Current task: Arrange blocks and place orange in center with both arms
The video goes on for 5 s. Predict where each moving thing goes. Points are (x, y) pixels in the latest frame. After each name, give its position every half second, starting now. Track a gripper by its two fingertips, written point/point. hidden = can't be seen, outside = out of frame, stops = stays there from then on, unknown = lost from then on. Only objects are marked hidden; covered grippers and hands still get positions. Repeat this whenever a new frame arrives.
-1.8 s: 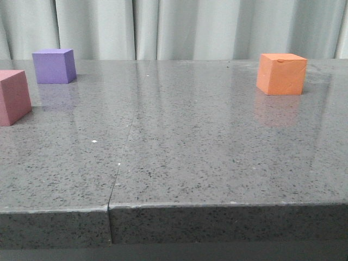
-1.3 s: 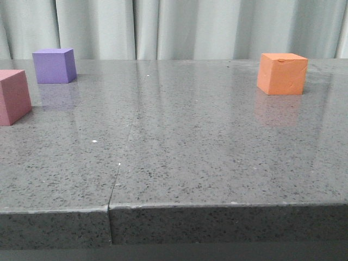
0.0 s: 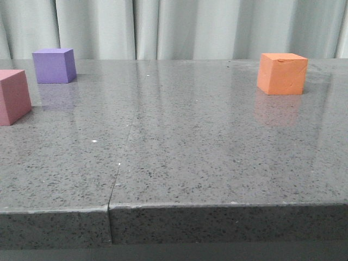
orange block: (282, 74) (282, 74) (282, 74) (282, 74) (282, 74) (281, 71) (272, 61) (216, 38) (178, 41) (171, 72) (172, 79)
right gripper: outside outside (276, 16)/(327, 23) (272, 38)/(320, 40) (266, 65)/(310, 62) (262, 78)/(303, 73) (253, 68)/(294, 63) (195, 45)/(237, 43) (155, 47)/(196, 53) (149, 77)/(188, 84) (142, 76)/(192, 85)

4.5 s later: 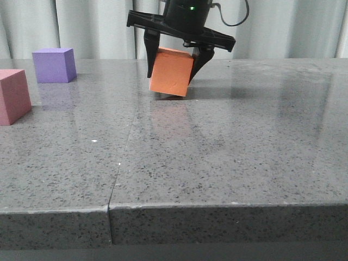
orange block: (171, 72) (172, 79) stops
right gripper: (149, 77)/(188, 84) (142, 76)/(192, 85) (146, 67)/(196, 77) (163, 46)/(212, 45) (180, 24)/(228, 13) outside outside outside outside outside outside

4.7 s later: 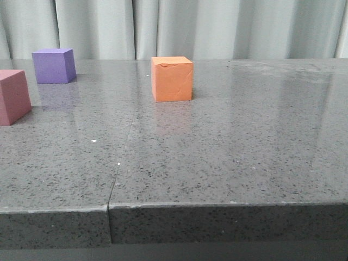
orange block: (172, 79) (172, 79) (172, 79) (172, 79) (172, 79) (172, 79) (172, 79) (172, 78) (146, 53) (88, 34) (39, 39)
left gripper: outside outside outside (90, 11)/(95, 4) (143, 39)/(146, 30) (174, 66)/(172, 55) (175, 87)/(173, 75) (172, 85)/(171, 76) (149, 59)/(139, 52) (96, 39)/(69, 32) (51, 43)/(15, 37)

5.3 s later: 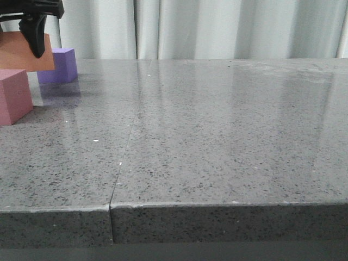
orange block: (26, 52) (28, 70) (29, 73) (30, 75) stops
left gripper: (39, 57)/(5, 52) (41, 75)/(7, 71) (47, 76)/(7, 73) (52, 77)/(7, 75) (47, 57)/(4, 55) (34, 25)/(0, 23) outside outside outside outside outside

